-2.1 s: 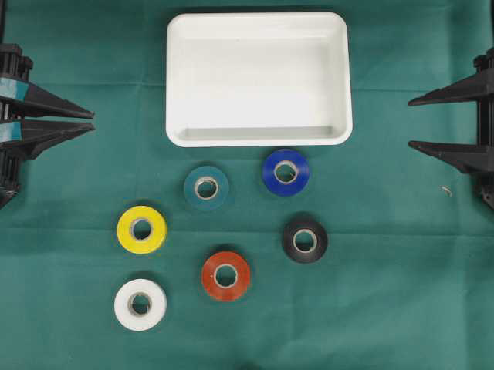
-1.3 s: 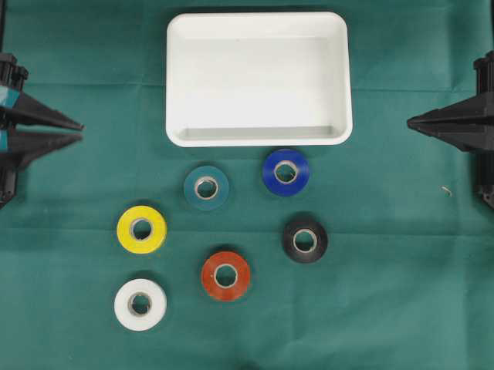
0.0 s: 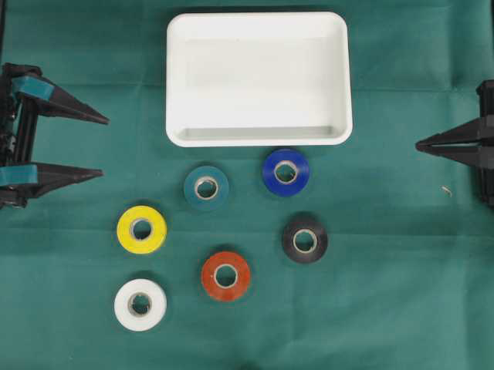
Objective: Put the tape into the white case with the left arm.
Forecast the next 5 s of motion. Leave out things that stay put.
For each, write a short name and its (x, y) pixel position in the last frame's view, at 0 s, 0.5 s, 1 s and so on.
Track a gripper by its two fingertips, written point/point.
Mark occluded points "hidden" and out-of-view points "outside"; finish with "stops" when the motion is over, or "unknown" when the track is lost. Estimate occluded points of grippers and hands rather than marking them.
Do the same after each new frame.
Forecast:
robot's left gripper: (106, 113)/(96, 180) (127, 121)/(119, 185) (161, 135)/(154, 196) (198, 155)/(191, 214) (220, 164)/(214, 222) (225, 166)/(218, 224) (254, 174)/(248, 231) (288, 187)/(282, 242) (308, 201)/(303, 255) (309, 205)/(304, 256) (308, 194)/(305, 243)

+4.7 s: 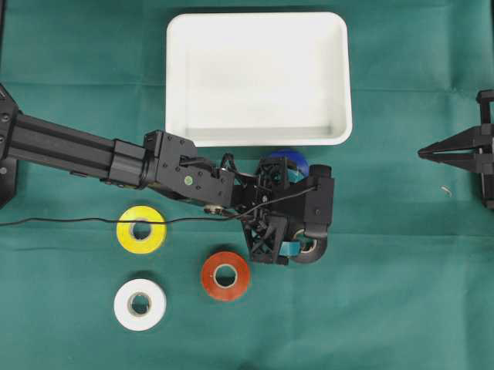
black tape roll: (305, 240) (305, 240) (300, 232) (294, 219) (288, 205) (278, 121) (295, 62) (298, 58) stops
robot's left gripper: (309, 199)/(305, 249) (309, 197)/(307, 238) (307, 213)/(306, 225) (306, 212)/(304, 226) (296, 180)/(294, 193) (282, 95)/(283, 108) (296, 36)/(298, 49) (297, 32)/(300, 45) (292, 19)/(300, 70) (277, 32)/(283, 85) (252, 68)/(253, 124)

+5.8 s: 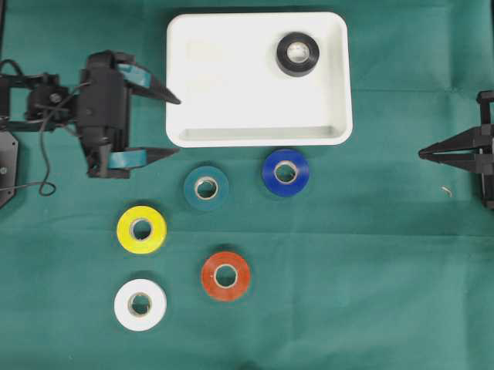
robot's left gripper: (179, 97)/(176, 156) (161, 113)/(159, 170) (163, 116)/(161, 173) (209, 131)/(205, 188) (255, 140)/(250, 194) (275, 147)/(271, 199) (289, 154)/(285, 204) (292, 164)/(288, 212) (294, 172)/(290, 212) (291, 186)/(290, 200) (285, 181)/(283, 196)

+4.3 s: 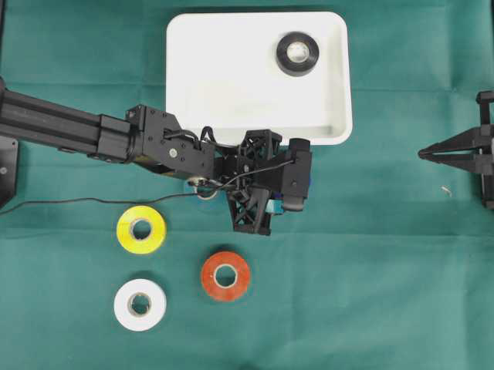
blue tape roll: (288, 177) (284, 173) (285, 145) (293, 120) (304, 108) (308, 105) stops
robot's left gripper: (293, 186)/(291, 200) (291, 186)/(289, 201) (281, 149)/(279, 164) (302, 121)/(301, 135) (311, 112)/(310, 127) (313, 95)/(307, 144) (290, 102)/(282, 153) (239, 115)/(229, 168) (192, 116)/(185, 169) (160, 117)/(154, 170) (156, 119)/(150, 172)

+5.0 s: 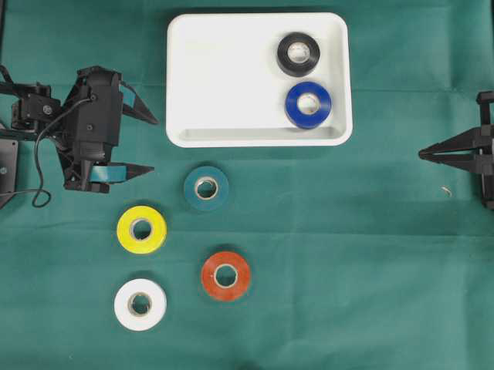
red tape roll: (225, 275) (225, 275) (225, 275) (225, 275) (225, 275) (225, 275) (226, 273) (228, 268) (228, 268) (237, 228) (244, 168)
robot's left gripper: (156, 119)/(150, 172) (164, 140)/(157, 191) (195, 183)/(181, 234) (221, 226)/(205, 275) (239, 230)/(224, 278) (245, 231)/(231, 277) (242, 239)/(236, 261) (241, 244)/(237, 257) (239, 248)/(235, 262) (248, 210)/(245, 224) (251, 131)/(252, 144)

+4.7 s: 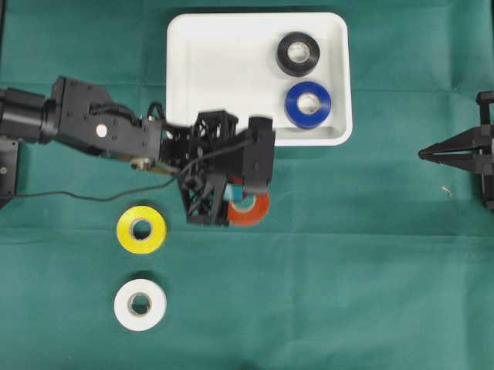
red tape roll: (244, 200) (244, 146) (244, 92) (246, 57) (251, 55) (255, 59) stops
robot's left gripper: (252, 178)/(250, 192) (249, 101)/(250, 115) (245, 45)/(246, 59) (251, 32)/(253, 45) (250, 14)/(254, 53) (244, 16)/(248, 65) (220, 51)/(220, 105) (178, 90)/(177, 144) (146, 114)/(142, 169) (139, 131)/(133, 184) (133, 161)/(119, 213)

